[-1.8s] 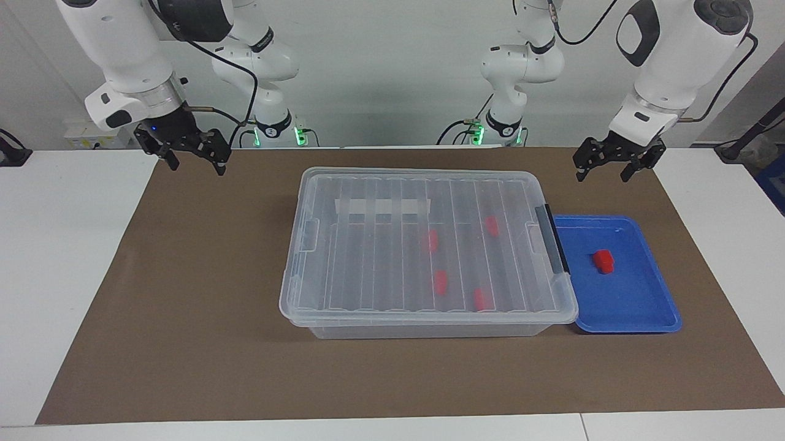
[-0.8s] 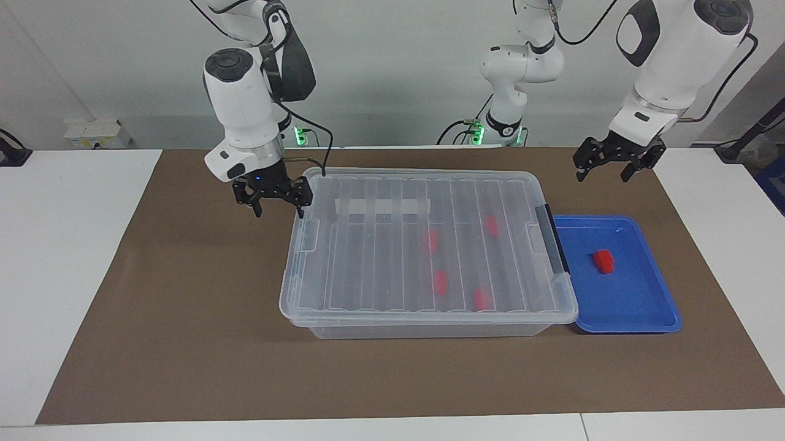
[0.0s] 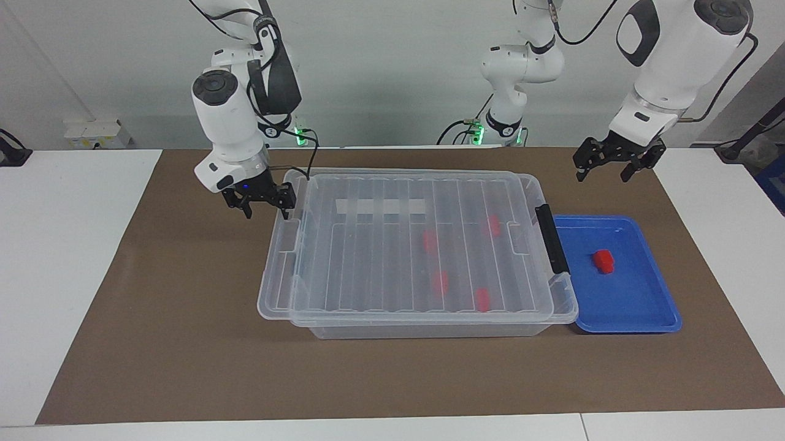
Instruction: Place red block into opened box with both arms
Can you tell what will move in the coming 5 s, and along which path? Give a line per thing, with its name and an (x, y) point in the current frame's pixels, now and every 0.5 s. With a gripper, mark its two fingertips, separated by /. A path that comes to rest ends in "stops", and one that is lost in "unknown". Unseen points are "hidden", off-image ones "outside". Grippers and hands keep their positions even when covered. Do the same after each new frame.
clear plastic box lid: (406, 241) (355, 241) (327, 241) (317, 241) stops
red block: (604, 261) (604, 261) (604, 261) (604, 261) (604, 261) (604, 261) (606, 259) (622, 234) (564, 223) (513, 237) (488, 252)
robot's left gripper: (583, 178)/(624, 177) (592, 177)/(632, 176) (618, 192)/(657, 188) (610, 240)/(645, 239) (595, 251)/(629, 251) (589, 256)/(619, 255) (597, 256)/(609, 256) (612, 227)/(625, 225) (549, 218)/(561, 213) (505, 238)/(517, 233) (477, 250)/(487, 247)
robot's right gripper: (250, 216)/(284, 216) (201, 219)/(236, 216) (173, 221)/(209, 216) (167, 221)/(204, 216) (164, 220)/(202, 215) (165, 210)/(206, 208) (187, 177)/(229, 180) (168, 164)/(213, 169) (161, 164)/(206, 170) stops

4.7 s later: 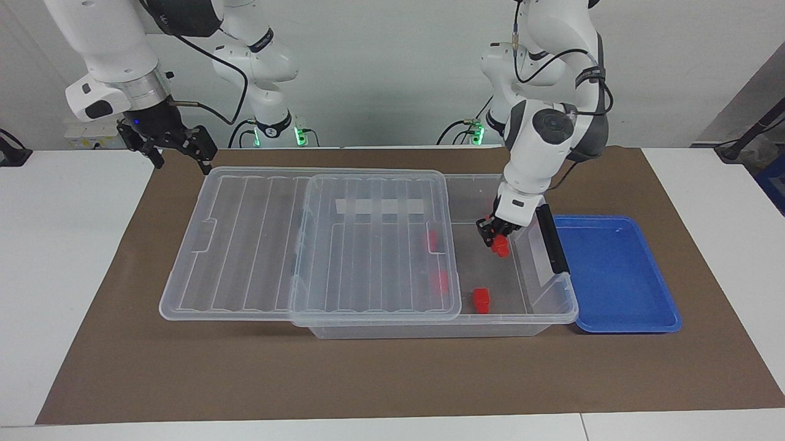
clear plastic box lid: (315, 241) (315, 241) (315, 241) (315, 241) (315, 241) (315, 241) (315, 241) (315, 241) (315, 241) (318, 241) (342, 241)
red block: (499, 245) (485, 255) stops
robot's left gripper: (488, 244)/(500, 240) (476, 253)/(486, 250) (474, 257)/(484, 253) (473, 257)/(487, 252) (485, 239)/(502, 232) (565, 187)/(603, 180) (618, 167)/(658, 165) (612, 175)/(653, 174) stops
robot's right gripper: (162, 165)/(206, 171) (159, 165)/(203, 171) (158, 166)/(202, 172) (158, 166)/(202, 172) (158, 166)/(202, 172) (154, 174)/(191, 180) (145, 214)/(148, 214) (136, 230)/(137, 230) (154, 234)/(155, 234) (178, 236)/(178, 236) (209, 233)/(210, 233)

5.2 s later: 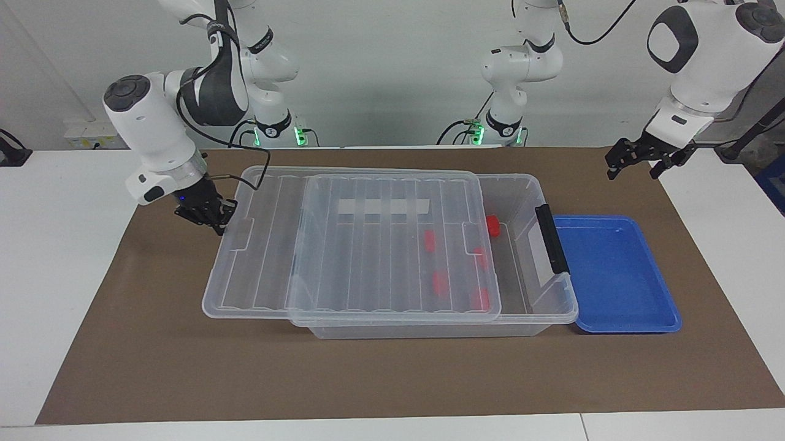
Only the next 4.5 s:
clear plastic box lid: (356, 241) (385, 241) (404, 242) (418, 243) stops
robot's right gripper: (222, 232)/(223, 232) (252, 230)/(253, 230) (269, 227)/(269, 227) (283, 225)/(283, 225) (285, 226)/(286, 226) (283, 224)/(308, 224) (214, 202)/(252, 209) (171, 167)/(212, 176) (165, 165)/(207, 173) (173, 165)/(216, 172)

